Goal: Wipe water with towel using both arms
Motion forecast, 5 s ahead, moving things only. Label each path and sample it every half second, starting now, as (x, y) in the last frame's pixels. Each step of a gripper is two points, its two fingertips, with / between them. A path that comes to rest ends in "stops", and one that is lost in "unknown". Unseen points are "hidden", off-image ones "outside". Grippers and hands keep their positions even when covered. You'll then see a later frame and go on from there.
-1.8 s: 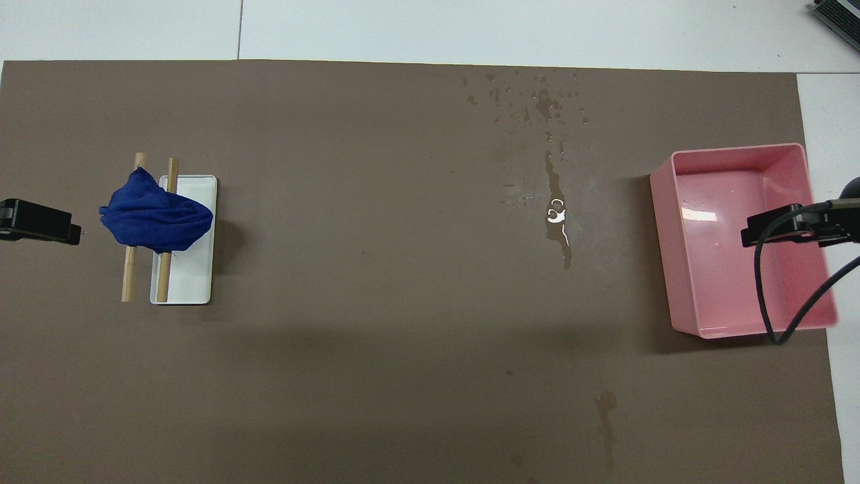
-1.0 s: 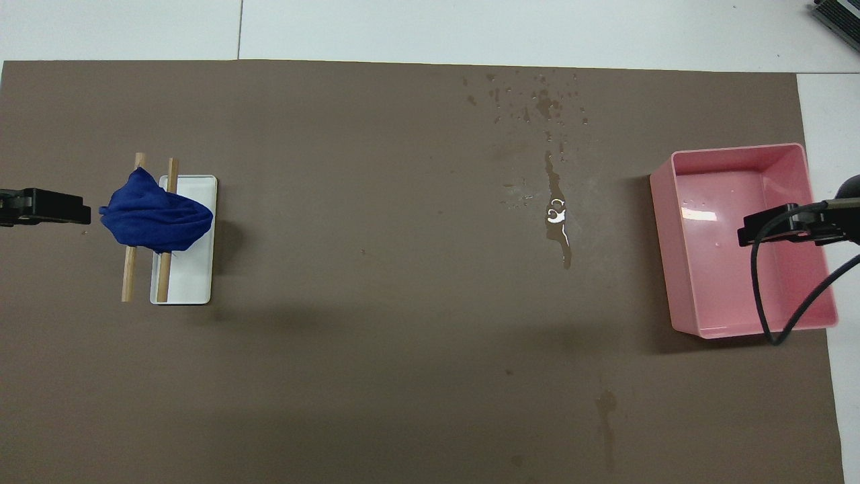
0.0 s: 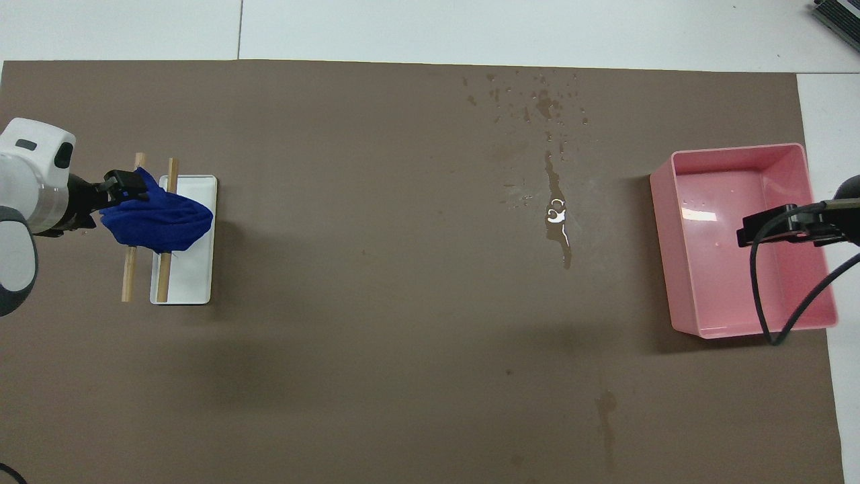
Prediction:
blue towel: (156, 215) (154, 214) (151, 212) (198, 201) (280, 203) (353, 210) (412, 210) (425, 215) (437, 220) stops
robot's left gripper: (139, 193)/(89, 219) (132, 197)/(109, 209) (123, 197)/(116, 202) (151, 170)/(149, 179) (249, 180)/(248, 191) (363, 191)/(364, 203) (407, 192)/(407, 204) (401, 198)/(401, 209) (432, 206)/(433, 217) (433, 204)/(433, 215) (430, 198)/(431, 218)
robot's right gripper: (815, 239)/(743, 239) (782, 242)/(712, 247) (747, 232)/(680, 239) (676, 261)/(619, 242) (587, 276)/(551, 225) (487, 275)/(476, 208) (452, 280)/(448, 214) (467, 253)/(468, 186) (447, 248)/(449, 182) (438, 232)/(439, 194) (438, 224)/(437, 205)

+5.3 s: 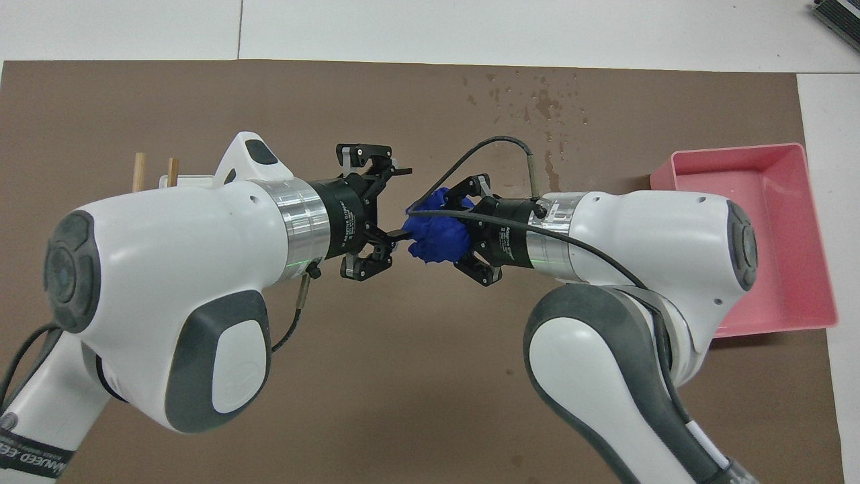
blue towel: (439, 229) (489, 265) (542, 279) (568, 266) (565, 249) (560, 226) (549, 188) (543, 157) (541, 141) (540, 139) (540, 149)
robot's left gripper: (402, 169)/(404, 225) (305, 139)/(285, 202) (209, 167)/(152, 199) (135, 222)/(60, 220) (133, 226)/(60, 224) (122, 223)/(47, 220) (114, 223)/(39, 220) stops
robot's right gripper: (436, 236)/(433, 219) (490, 273)/(478, 265) (553, 283)/(539, 286) (581, 264)/(570, 270) (572, 247)/(561, 253) (571, 223)/(560, 228) (559, 183)/(548, 187) (551, 151)/(541, 156) (548, 130)/(537, 135) (547, 132)/(536, 137) (546, 145)/(535, 149)

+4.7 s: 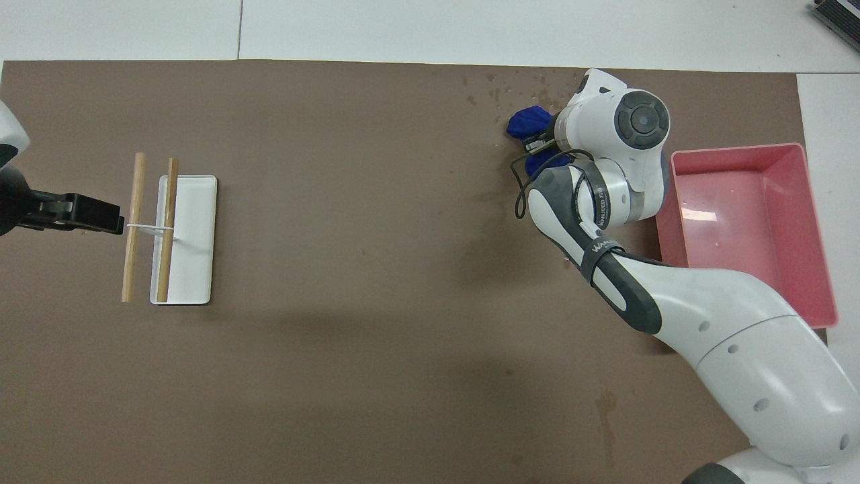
blue towel: (540, 140) (540, 157) (532, 194) (502, 211) (499, 208) (524, 190) (546, 176) (567, 162) (582, 134) (591, 105) (594, 114)
robot's right gripper: (547, 135)/(536, 139) (546, 155)/(536, 159) (540, 195)/(529, 196) (497, 217)/(487, 213) (496, 211)/(488, 210) (530, 190)/(521, 192) (553, 173)/(546, 179) (575, 157)/(568, 164) (590, 127)/(584, 135) (602, 87)/(598, 97) (597, 102)/(594, 112)

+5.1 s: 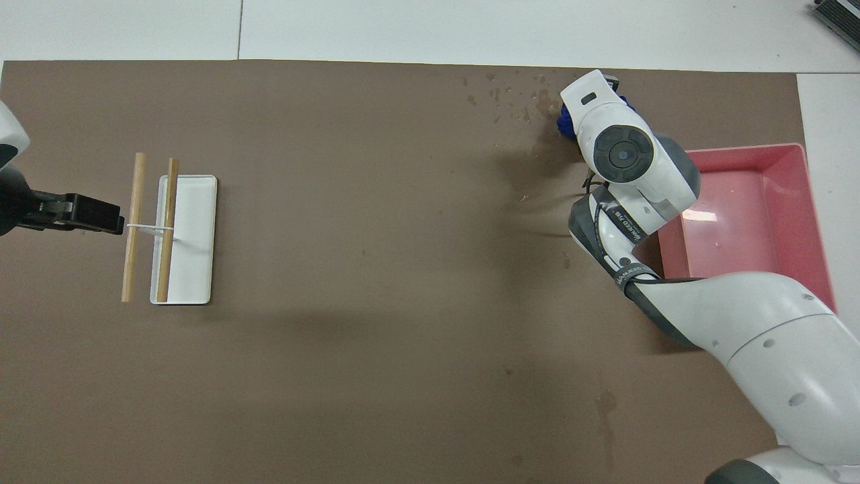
blue towel: (594, 116) (578, 129) (553, 150) (523, 167) (524, 166) (544, 170) (619, 189) (727, 192) (757, 202) (742, 222) (718, 242)
robot's right gripper: (595, 105)/(592, 115) (577, 122)/(572, 130) (550, 147)/(544, 152) (510, 172)/(505, 173) (516, 173)/(511, 174) (540, 180)/(535, 181) (608, 191)/(603, 193) (714, 198)/(709, 201) (771, 202)/(767, 205) (757, 218)/(744, 229) (779, 200)/(739, 235)

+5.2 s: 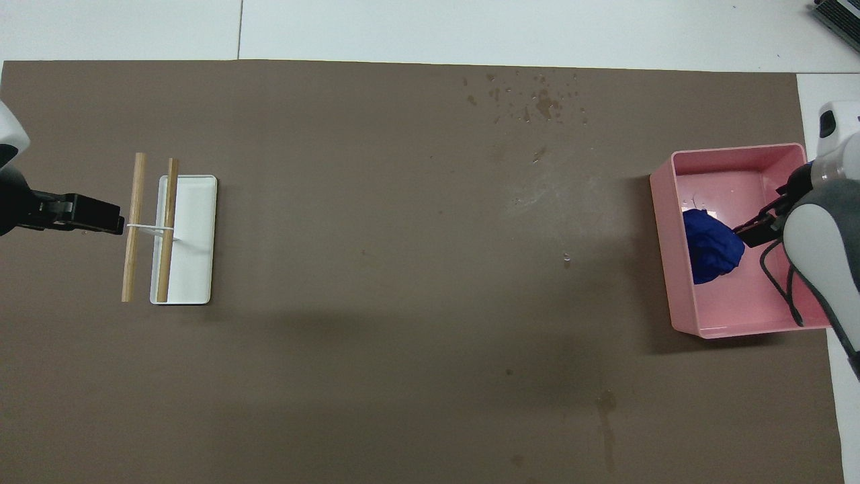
robot's right gripper: (781, 195)/(740, 232) (721, 193)/(668, 226) (695, 235)/(632, 242) (689, 245)/(621, 250) (694, 234)/(627, 239) (691, 235)/(624, 240) (705, 224)/(637, 228) (764, 217)/(695, 214) (760, 218)/(692, 215) stops

